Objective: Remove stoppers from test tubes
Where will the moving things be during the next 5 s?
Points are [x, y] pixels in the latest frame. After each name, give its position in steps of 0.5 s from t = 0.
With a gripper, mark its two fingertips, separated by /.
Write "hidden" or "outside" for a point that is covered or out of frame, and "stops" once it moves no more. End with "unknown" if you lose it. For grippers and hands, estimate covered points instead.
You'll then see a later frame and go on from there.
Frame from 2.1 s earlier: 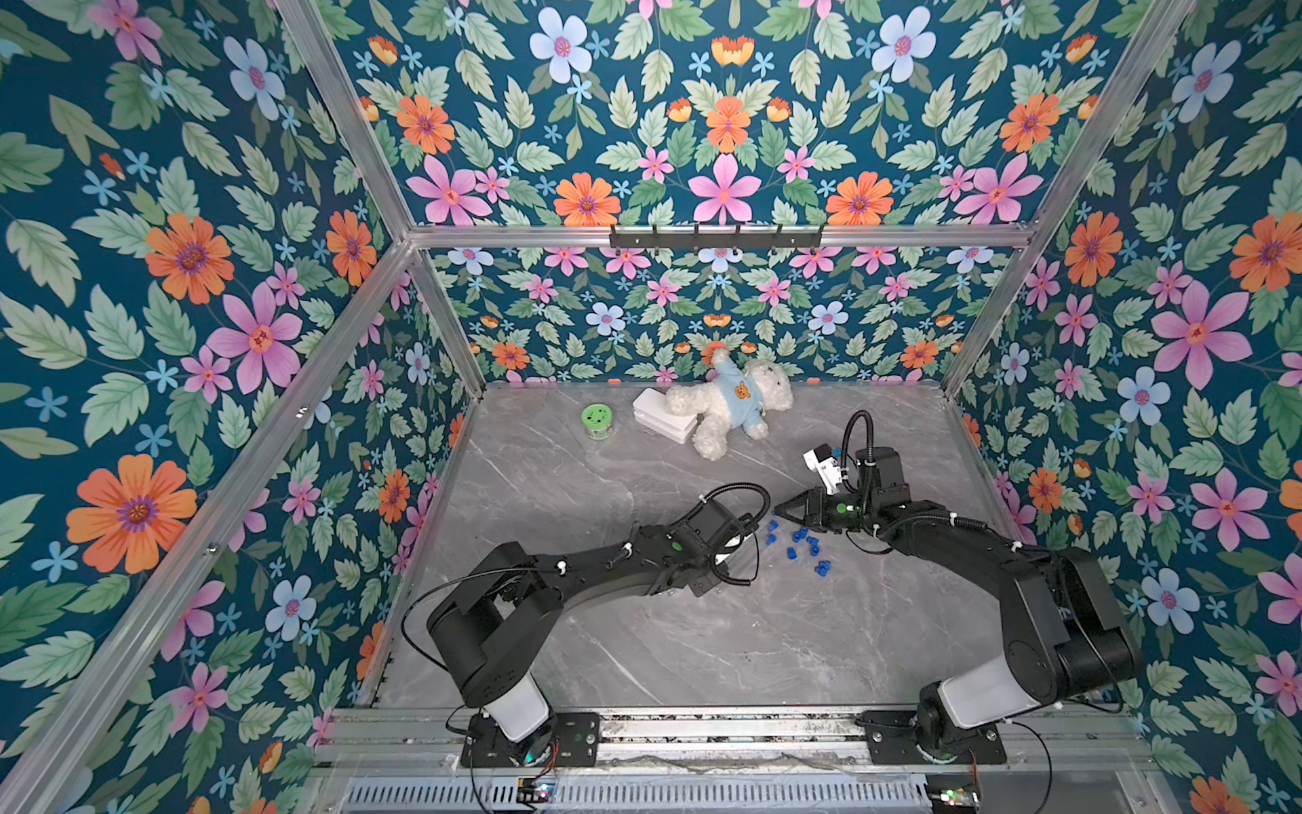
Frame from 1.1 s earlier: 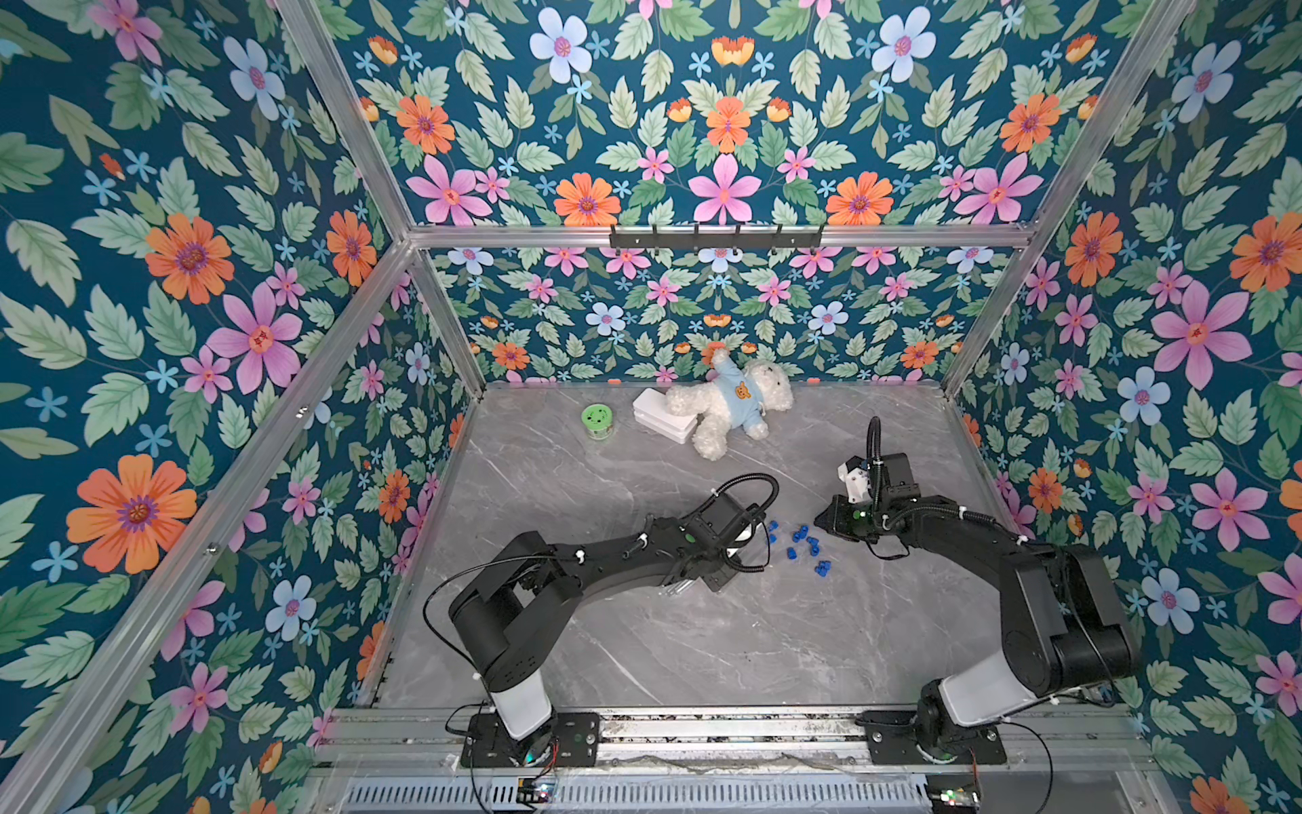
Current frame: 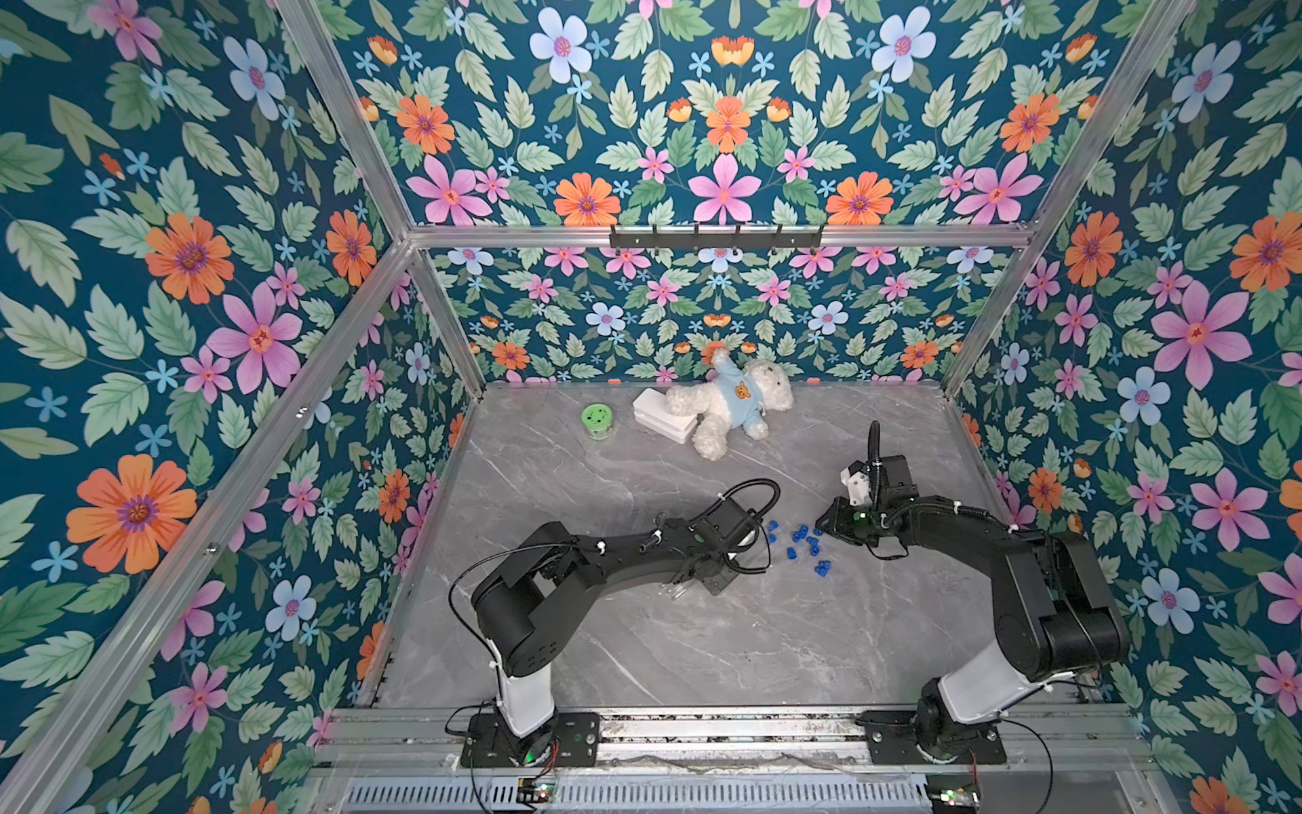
robot's left gripper: [717, 561]/[722, 566] [717, 560]/[723, 567] [719, 552]/[726, 560] [738, 533]/[746, 542] [747, 530]/[755, 539] [745, 535]/[754, 545] [745, 536]/[754, 545] [747, 544]/[756, 553] [751, 541]/[759, 549] [753, 543]/[759, 549] [758, 534]/[762, 539]

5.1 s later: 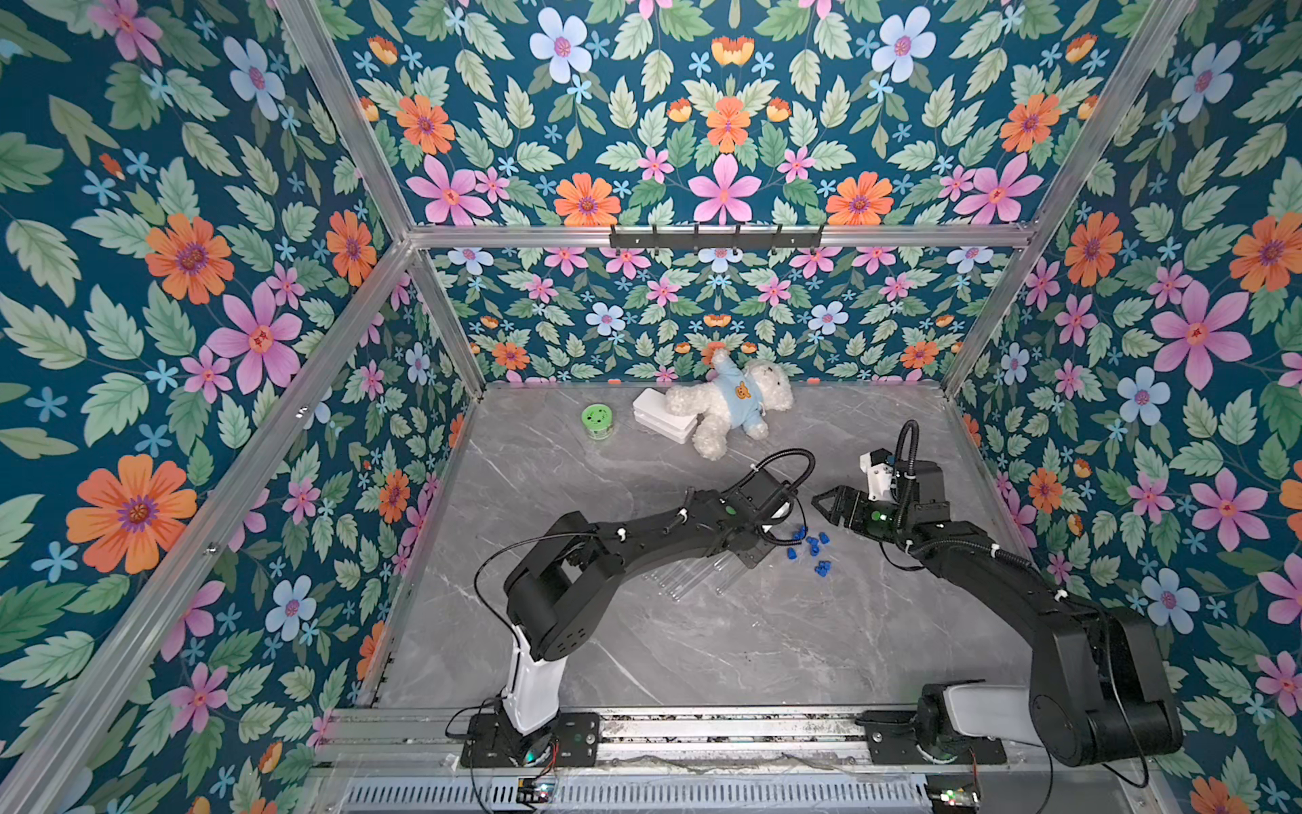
clear test tube: [747, 539] [735, 540] [726, 543] [726, 543] [726, 543] [726, 543] [726, 543] [725, 545] [724, 547] stops
robot's left gripper: [753, 535]/[757, 540] [732, 543]/[736, 549] [730, 544]/[735, 550] [733, 542]/[737, 548] [733, 543]/[737, 548] [733, 543]/[737, 549] [733, 544]/[737, 549] [732, 543]/[736, 549] [734, 542]/[738, 548] [719, 553]/[723, 559] [722, 559]/[726, 565]
robot's right gripper: [813, 500]/[841, 511] [787, 500]/[801, 510] [764, 509]/[773, 516] [756, 515]/[762, 520] [755, 518]/[758, 521] [755, 520]/[758, 521] [755, 520]/[757, 521] [759, 519]/[760, 520] [763, 518]/[764, 519] [767, 513]/[769, 514] [800, 518]/[803, 519]

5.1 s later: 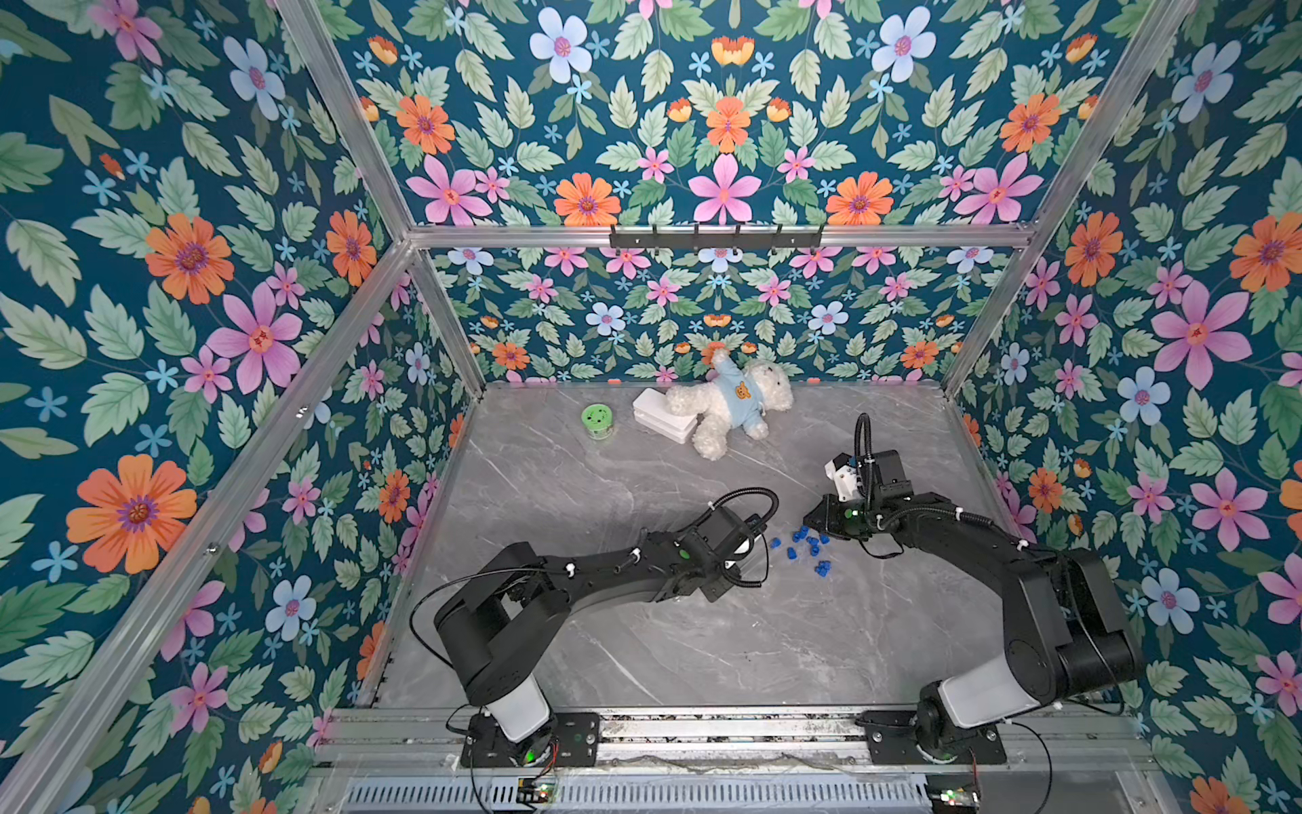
clear test tube: [724, 558] [718, 568] [712, 574] stops
blue stopper: hidden hidden hidden [811, 523] [828, 530] [844, 536] [854, 543] [852, 552] stops
robot's left gripper: [723, 561]/[727, 566] [723, 566]/[727, 571] [724, 566]/[728, 571] [724, 566]/[729, 572] [732, 551]/[741, 563] [755, 546]/[765, 559] [762, 552]/[771, 565] [761, 555]/[769, 566] [764, 557]/[769, 565] [756, 555]/[760, 560] [741, 545]/[745, 550]
robot's right gripper: [805, 520]/[808, 521] [817, 524]/[821, 524] [817, 523]/[823, 525] [815, 522]/[825, 524] [808, 516]/[837, 522] [815, 511]/[844, 520] [822, 504]/[848, 516] [823, 504]/[849, 517] [836, 500]/[861, 515] [836, 498]/[860, 513] [822, 500]/[843, 513]

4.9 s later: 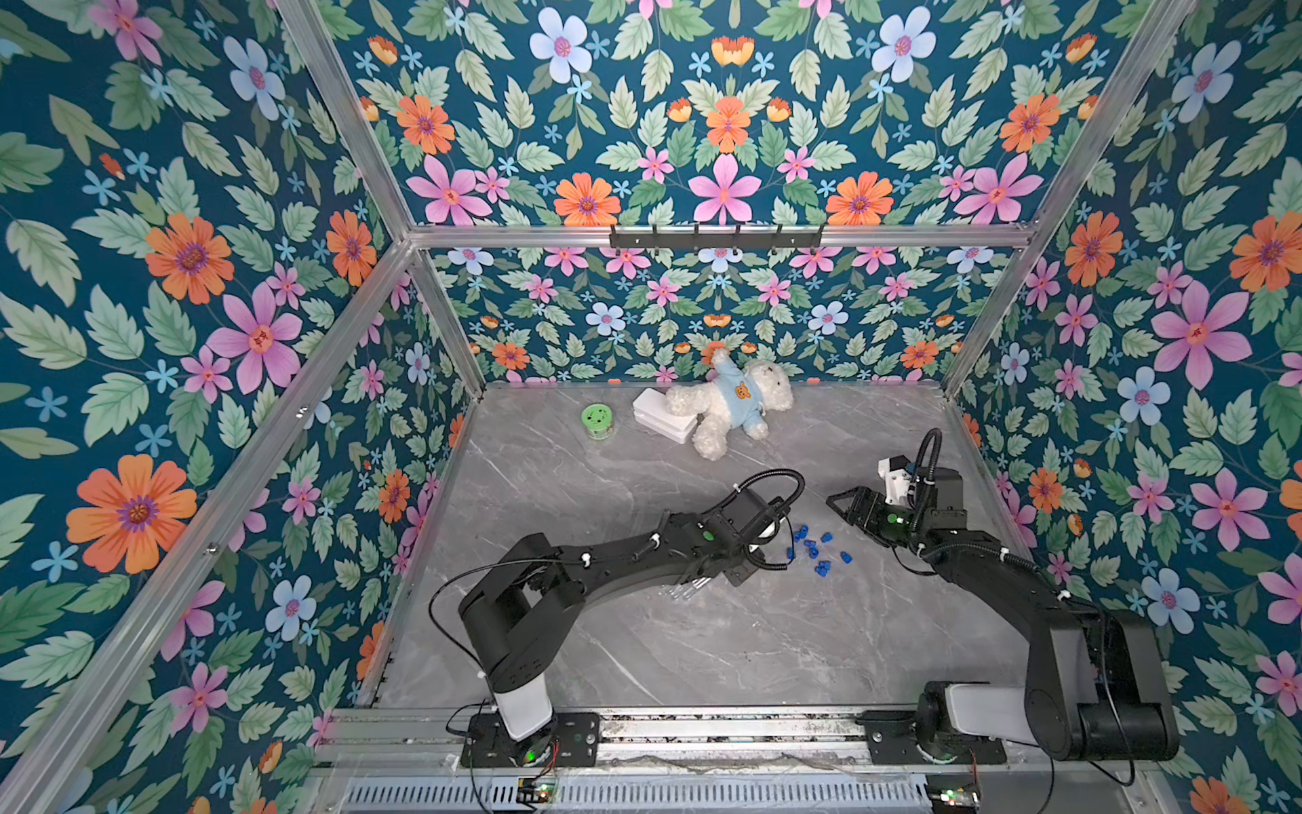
clear test tube: [740, 554] [723, 552] [706, 554] stops
robot's left gripper: [744, 546]/[748, 551] [725, 543]/[729, 549] [718, 542]/[722, 547] [721, 545]/[726, 551] stops
robot's right gripper: [828, 500]/[849, 514] [795, 502]/[813, 511] [775, 509]/[791, 516] [757, 517]/[770, 522] [747, 525]/[756, 528] [740, 531]/[748, 532] [739, 534]/[744, 535] [738, 534]/[742, 535] [739, 534]/[741, 535] stops

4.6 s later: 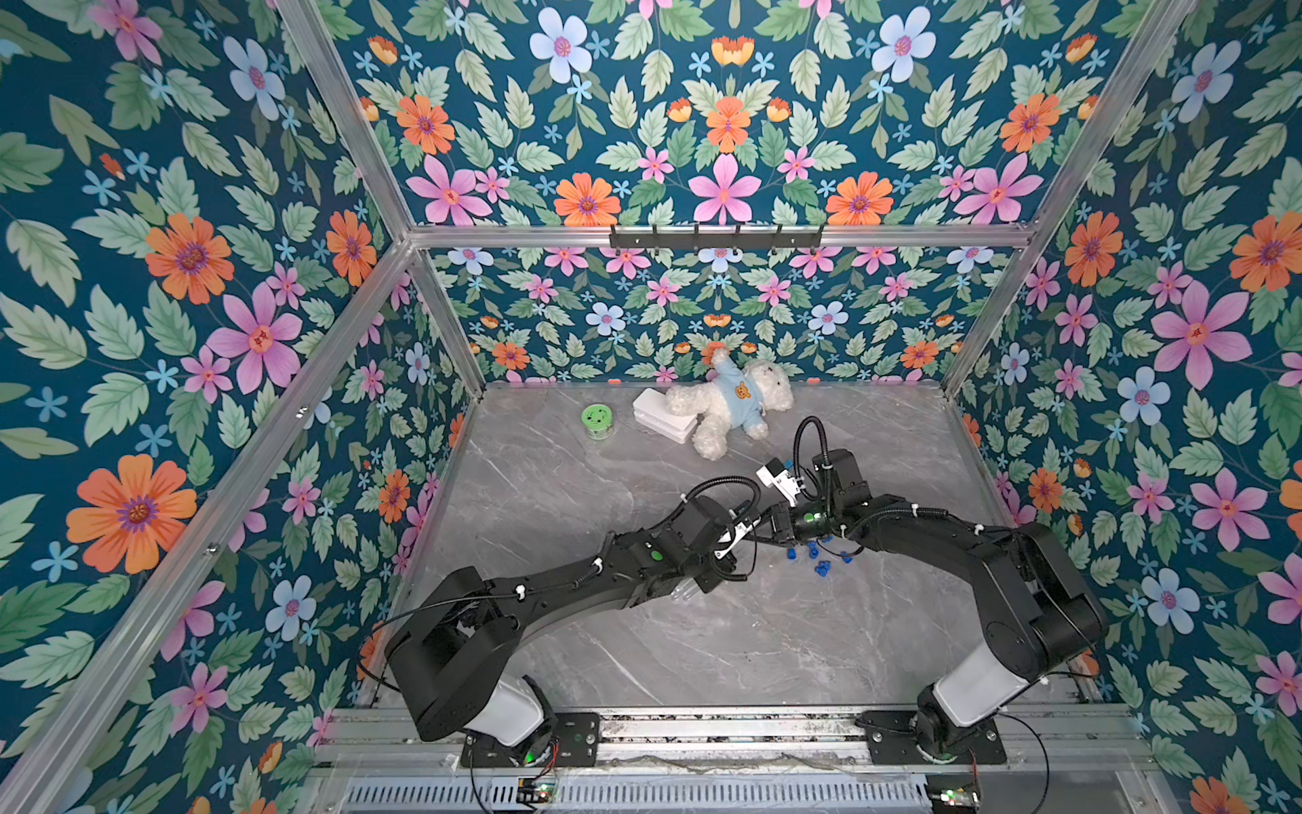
clear test tube: [710, 556] [710, 561] [710, 567] [709, 573] [708, 582] [714, 592] stops
robot's left gripper: [725, 546]/[729, 552] [732, 544]/[736, 550] [738, 546]/[741, 552] [719, 568]/[723, 573] [726, 572]/[729, 577] [734, 580]/[738, 585] [734, 584]/[738, 589] [734, 584]/[738, 590] [733, 581]/[741, 592] [733, 580]/[742, 592] [729, 545]/[757, 581]
robot's right gripper: [741, 533]/[743, 534] [750, 530]/[752, 530] [758, 530]/[760, 531] [768, 518]/[770, 518] [793, 518]/[796, 519] [796, 524]/[799, 525] [797, 525]/[801, 526] [798, 525]/[801, 526] [797, 523]/[803, 525] [798, 523]/[806, 524] [795, 512]/[825, 515]

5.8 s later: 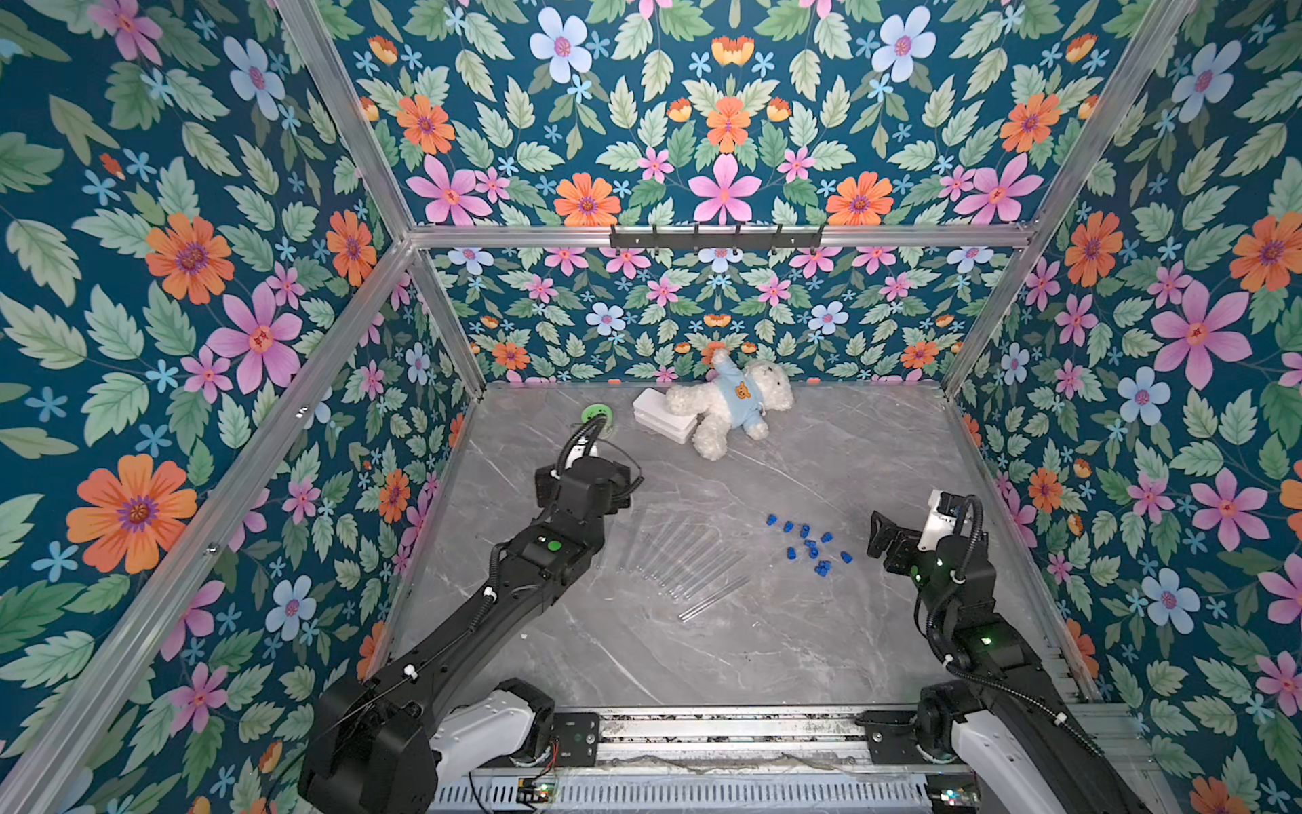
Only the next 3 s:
robot's left gripper: [560, 466]/[615, 465] [489, 515]/[541, 501] [512, 509]/[561, 501] [511, 498]/[560, 490] stops

